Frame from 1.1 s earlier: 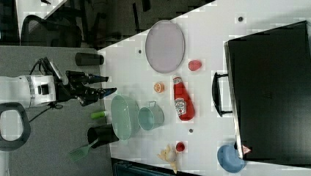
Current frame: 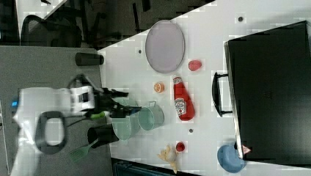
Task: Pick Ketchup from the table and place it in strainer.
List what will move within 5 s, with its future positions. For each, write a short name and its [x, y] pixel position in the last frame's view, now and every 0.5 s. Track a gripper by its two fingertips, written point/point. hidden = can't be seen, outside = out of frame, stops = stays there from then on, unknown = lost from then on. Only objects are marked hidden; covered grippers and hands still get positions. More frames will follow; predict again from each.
red ketchup bottle: [183, 99] [183, 99] [183, 99] [183, 99] [181, 96] [179, 92] [152, 90] [127, 97] [105, 111] [113, 116] [118, 118]
black robot gripper: [128, 94]/[141, 108] [147, 97]/[157, 107] [165, 99]/[174, 106] [183, 102]/[190, 106] [182, 100]/[189, 104] [180, 99]/[186, 102] [152, 97]/[158, 99] [128, 104]/[134, 106] [107, 119]/[112, 120] [112, 123]/[117, 125] [107, 122]/[113, 125]

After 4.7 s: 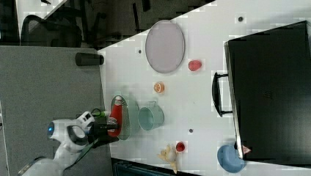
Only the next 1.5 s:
red ketchup bottle: [116, 118] [119, 118] [122, 118] [125, 118]
black robot gripper: [114, 125]/[119, 127] [101, 119]/[108, 124] [88, 113]/[97, 122] [76, 108]/[87, 120]

